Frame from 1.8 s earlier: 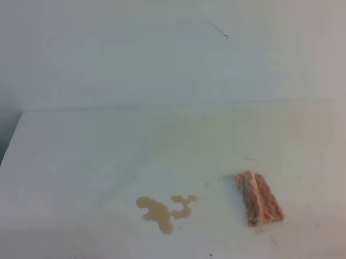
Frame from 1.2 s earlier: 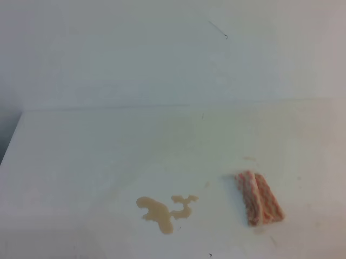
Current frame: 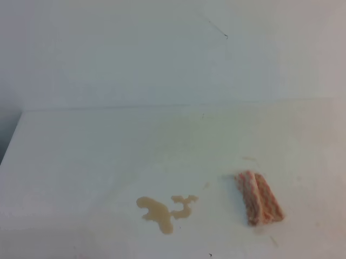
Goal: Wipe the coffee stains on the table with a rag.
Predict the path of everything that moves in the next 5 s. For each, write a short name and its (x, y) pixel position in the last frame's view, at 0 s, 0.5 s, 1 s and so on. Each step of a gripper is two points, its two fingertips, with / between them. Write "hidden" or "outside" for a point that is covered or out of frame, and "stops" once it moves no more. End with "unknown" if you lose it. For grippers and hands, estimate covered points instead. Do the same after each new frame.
robot's right gripper: outside outside outside outside outside outside (337, 116)/(337, 116) (322, 126)/(322, 126) outside outside (294, 159)/(297, 159)

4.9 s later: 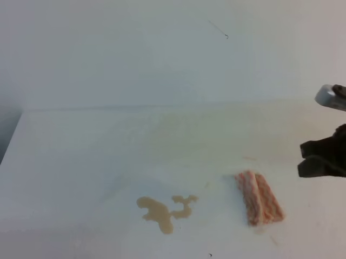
pink patterned rag: (259, 199) (259, 199) (259, 199) (254, 201) (210, 189) (184, 207) (157, 204) (141, 206) (162, 202) (198, 191) (229, 184)
robot's right gripper: (316, 162)/(317, 162) (238, 160)/(260, 158) (237, 187)/(266, 182) (244, 192)/(252, 190) (210, 179)/(213, 178) (176, 207)/(179, 206) (152, 196)/(155, 195) (123, 196)/(126, 195) (145, 200)/(148, 199) (197, 180)/(200, 179) (251, 168)/(254, 168)

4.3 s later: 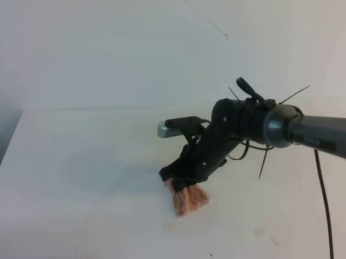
pink patterned rag: (186, 193) (216, 187) (247, 180) (277, 174) (273, 181) (269, 188) (267, 192) stops
robot's right gripper: (175, 187)/(178, 186) (232, 173)/(235, 172) (266, 164)/(269, 164) (271, 158)/(282, 156) (267, 137)/(303, 129) (323, 87)/(329, 86) (335, 82)/(335, 82) outside outside outside outside

